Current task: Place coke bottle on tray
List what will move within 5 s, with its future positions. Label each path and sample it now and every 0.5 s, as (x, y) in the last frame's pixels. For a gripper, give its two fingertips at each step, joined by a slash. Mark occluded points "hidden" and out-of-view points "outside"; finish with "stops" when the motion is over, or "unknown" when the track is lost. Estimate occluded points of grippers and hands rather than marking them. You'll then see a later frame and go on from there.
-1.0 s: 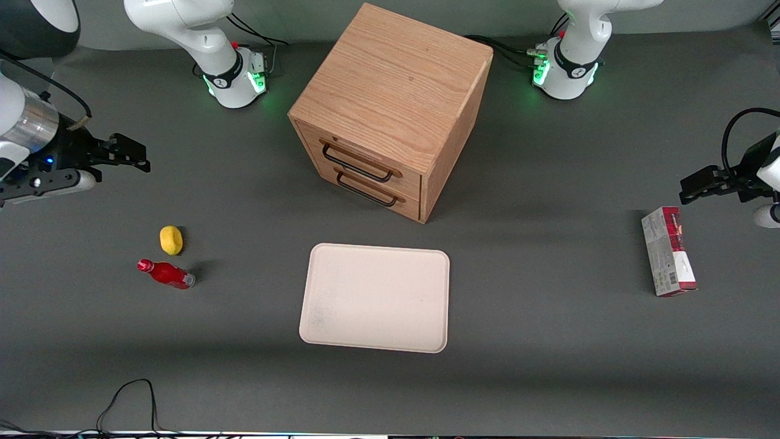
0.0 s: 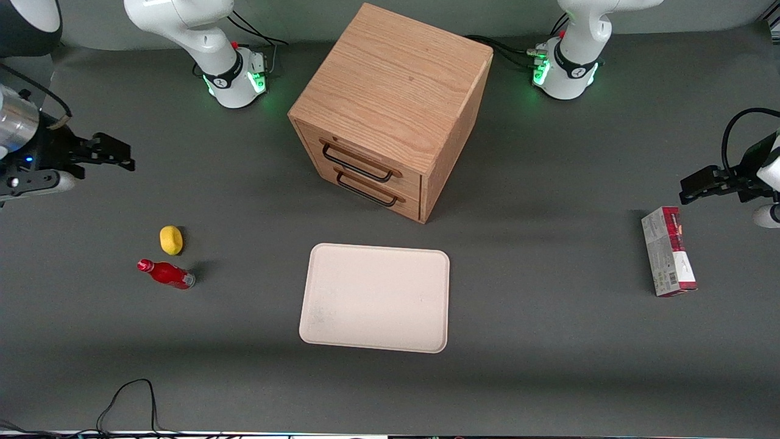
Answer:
red coke bottle: (167, 274) (167, 274) (167, 274) (167, 274) (167, 274) (167, 274) (167, 274) (167, 274) (168, 270) (169, 261) (171, 251)
gripper: (87, 175)/(132, 167) (14, 210)/(65, 203) (25, 219)/(75, 211) (79, 248)/(120, 240) (120, 262)/(156, 256) (126, 265)/(162, 259) (134, 268)/(161, 263) (145, 267)/(157, 265) (140, 264)/(152, 262) (75, 220)/(90, 217) (78, 215)/(93, 212)

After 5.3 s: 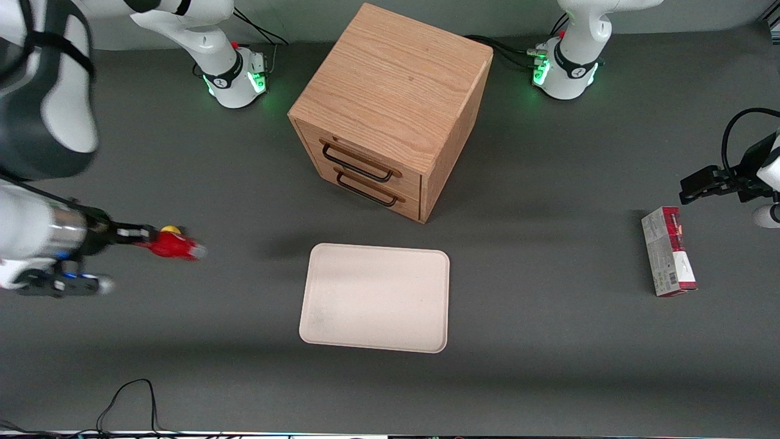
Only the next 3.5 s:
red coke bottle: (172, 245) (267, 298) (299, 314) (314, 316) stops
gripper: (147, 239)/(162, 240) (246, 289)/(258, 293) (281, 301)/(293, 306) (299, 303)/(311, 307) (296, 303)/(313, 309) (285, 300)/(320, 312) (255, 284)/(293, 292) (166, 224)/(207, 222)

